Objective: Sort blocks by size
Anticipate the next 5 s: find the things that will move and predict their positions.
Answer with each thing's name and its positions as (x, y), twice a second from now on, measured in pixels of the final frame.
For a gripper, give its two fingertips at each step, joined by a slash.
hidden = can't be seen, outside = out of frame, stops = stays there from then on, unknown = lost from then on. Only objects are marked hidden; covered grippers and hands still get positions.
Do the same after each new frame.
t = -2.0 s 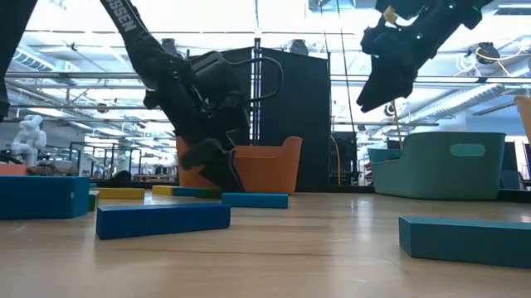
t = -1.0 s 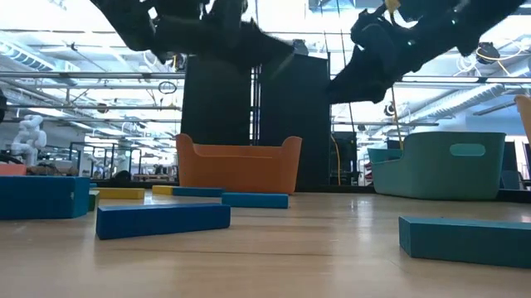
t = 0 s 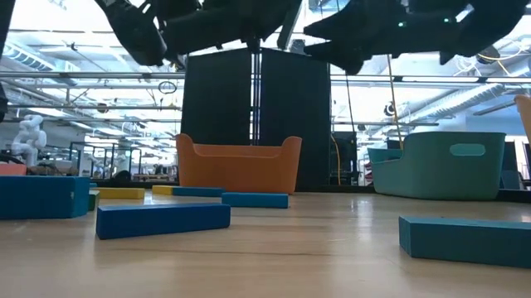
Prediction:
green block: (289, 25) (290, 30) (290, 32) (294, 49) (310, 85) (350, 108) hidden hidden hidden hidden hidden
orange basket: (238, 166) (238, 166) (238, 166) (238, 166) (238, 166) (238, 166) (238, 166) (238, 166) (238, 166) (251, 166) (251, 166)
robot's left gripper: (299, 3)/outside (301, 8)/(302, 1) (301, 9)/(302, 2) (295, 18)/(298, 0) (276, 43)/(279, 27) (249, 99)/(253, 90) (224, 137)/(226, 134) (213, 146)/(215, 147) (207, 150)/(207, 155) (202, 188)/(196, 196) (199, 199)/(195, 203)
robot's right gripper: (303, 33)/(305, 51) (282, 34)/(284, 50) (282, 40)/(283, 46) (284, 55)/(286, 61) (295, 97)/(297, 101) (345, 115)/(349, 116) (385, 132)/(390, 132) (402, 143)/(409, 143) (400, 143)/(410, 142) (387, 126)/(395, 129) (384, 115)/(391, 119)

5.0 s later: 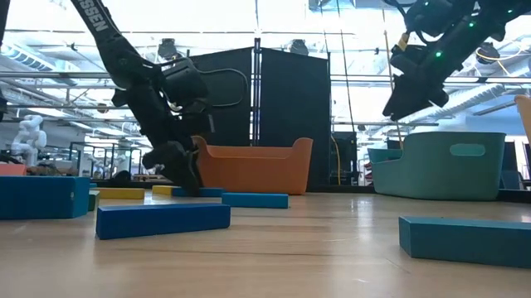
long blue block: (198, 192) (207, 192) (231, 174) (249, 153) (259, 138) (268, 123) (270, 120) (271, 119) (271, 119) (274, 122) (306, 110)
robot's left gripper: (199, 199)/(195, 203) (205, 196)/(203, 198) (234, 177)/(233, 177) (257, 150)/(257, 149) (266, 136)/(265, 133) (271, 124)/(270, 120) (272, 122)/(271, 118) (274, 119)/(272, 115) (273, 120)/(272, 116) (269, 124)/(267, 117) (239, 112)/(236, 105)
robot's right gripper: (384, 115)/(391, 119) (373, 102)/(379, 107) (349, 88)/(350, 97) (308, 95)/(308, 103) (289, 117)/(290, 125) (287, 112)/(288, 121) (286, 111)/(287, 118) (285, 106)/(286, 115) (284, 106)/(284, 111) (286, 109)/(287, 114) (319, 96)/(320, 100)

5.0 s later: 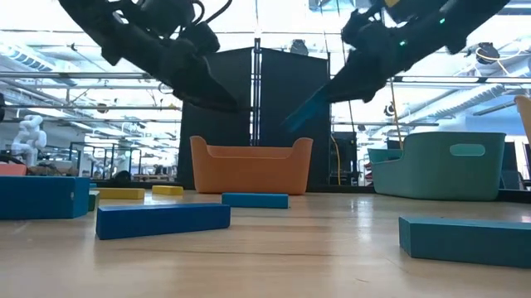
long blue block: (306, 110) (371, 94) (415, 118) hidden hidden hidden hidden hidden hidden hidden hidden
yellow block: (168, 190) (168, 190) (168, 190) (168, 190) (168, 190) (170, 190) (177, 190) (183, 191) (187, 191) (189, 191) (193, 191)
robot's left gripper: (239, 112)/(236, 105) (227, 123)/(227, 120) (204, 138)/(210, 141) (186, 150)/(193, 154) (175, 152)/(183, 158) (162, 173)/(174, 177) (163, 184)/(181, 190) (173, 181)/(191, 186) (177, 185)/(195, 184) (176, 200)/(194, 202) (181, 199)/(197, 201)
robot's right gripper: (319, 96)/(320, 100) (378, 86)/(381, 88) (419, 119)/(426, 118) (420, 132)/(429, 129) (380, 108)/(389, 113) (366, 83)/(371, 92) (366, 83)/(372, 92) (365, 82)/(371, 92) stops

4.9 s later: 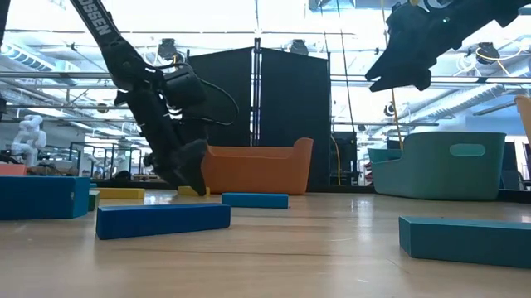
yellow block: (193, 191) (192, 188) (192, 159) (193, 133) (197, 111) (206, 89) (239, 67) (265, 72) (283, 72) (295, 94) (327, 95)
robot's left gripper: (181, 199)/(196, 201) (184, 189)/(198, 187) (187, 167)/(198, 151) (185, 146)/(197, 120) (194, 126)/(205, 93) (199, 108)/(205, 62) (237, 95)/(240, 41) (263, 99)/(265, 46) (282, 98)/(284, 46) (281, 113)/(292, 61) (260, 130)/(269, 85)
robot's right gripper: (366, 79)/(371, 89) (360, 91)/(365, 100) (339, 114)/(339, 116) (338, 117)/(335, 116) (334, 112)/(329, 108) (318, 90)/(309, 82) (289, 84)/(279, 75) (277, 72)/(266, 65) (275, 76)/(271, 74) (286, 103)/(284, 102) (324, 99)/(322, 98)

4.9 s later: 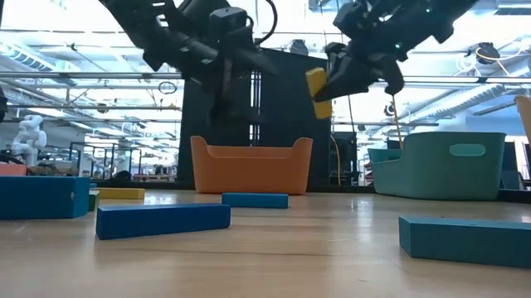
yellow block: (319, 93) (360, 105) (390, 118) hidden hidden hidden hidden hidden hidden hidden hidden
light blue block: (255, 200) (255, 200) (255, 200) (255, 200) (258, 200) (263, 200) (263, 201) (264, 201) (265, 201) (271, 192) (278, 183)
robot's left gripper: (267, 123)/(277, 76) (228, 158)/(240, 137) (228, 156)/(235, 145) (233, 159)/(236, 157) (238, 179)/(239, 183) (248, 180)/(242, 187) (251, 170)/(257, 164) (250, 194)/(265, 202) (254, 200)/(260, 206) (257, 202)/(260, 204) (264, 189)/(266, 186)
robot's right gripper: (314, 98)/(312, 97) (360, 110)/(359, 109) (389, 126)/(389, 125) (407, 137)/(410, 137) (408, 145)/(410, 145) (406, 144)/(409, 144) (405, 142)/(407, 143) (398, 121)/(401, 122) (391, 100)/(391, 101) (370, 95)/(370, 95) (343, 109)/(343, 109)

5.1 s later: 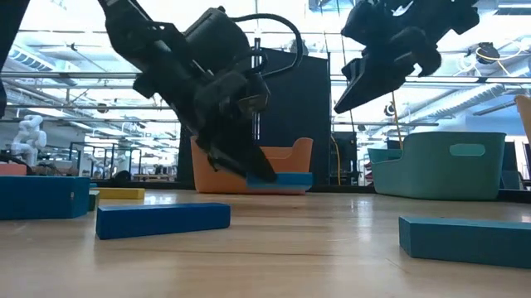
light blue block: (280, 181) (292, 153) (304, 124) (309, 113) (309, 113) (316, 113) (349, 113) (389, 113) (403, 127) hidden hidden
robot's left gripper: (269, 184)/(271, 179) (289, 156)/(291, 146) (299, 131)/(300, 118) (303, 120)/(303, 106) (305, 119)/(305, 105) (305, 123)/(304, 97) (273, 136)/(274, 116) (229, 141)/(230, 131) (177, 169)/(179, 169) (150, 178)/(148, 182) (131, 182)/(126, 187)
robot's right gripper: (338, 110)/(338, 110) (329, 110)/(324, 108) (311, 125)/(300, 111) (308, 121)/(306, 118) (309, 121)/(306, 119) (318, 129)/(316, 126) (347, 113)/(346, 111) (389, 113)/(390, 111) (408, 136)/(410, 135) (419, 158)/(422, 157) (403, 146)/(407, 146)

